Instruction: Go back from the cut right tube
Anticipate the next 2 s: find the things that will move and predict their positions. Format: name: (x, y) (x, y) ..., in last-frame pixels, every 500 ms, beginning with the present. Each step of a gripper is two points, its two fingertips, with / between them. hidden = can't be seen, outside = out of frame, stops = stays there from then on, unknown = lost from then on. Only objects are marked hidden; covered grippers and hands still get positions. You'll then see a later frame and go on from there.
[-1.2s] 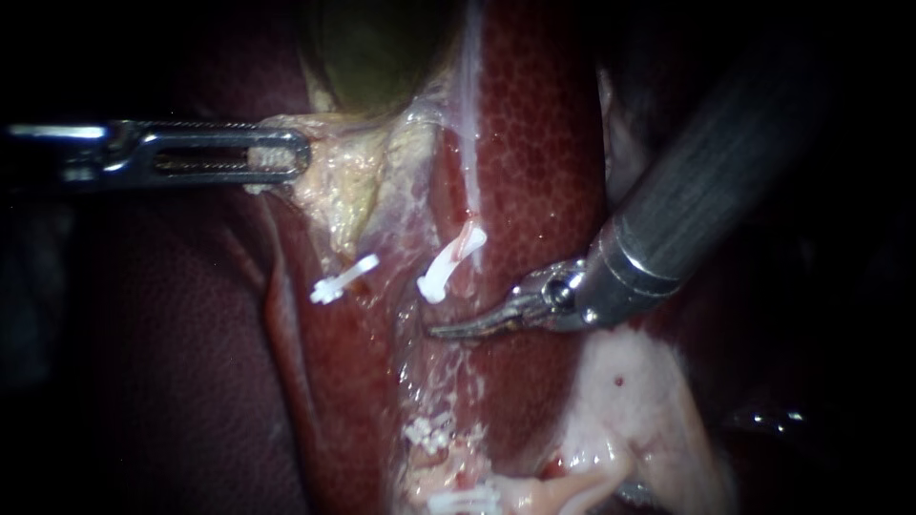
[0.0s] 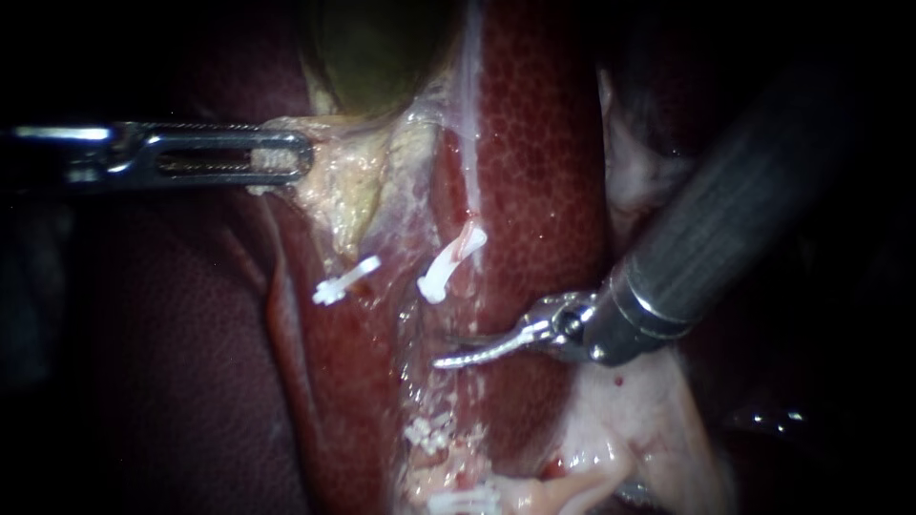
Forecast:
left gripper: (313, 159)/(309, 147) (314, 159)/(309, 147) (315, 159)/(311, 147) (334, 173)/(329, 162) (376, 201)/(371, 188)
right gripper: (435, 363)/(434, 342) (514, 386)/(498, 332) (547, 346)/(530, 276) (549, 343)/(535, 269) (551, 340)/(538, 267)

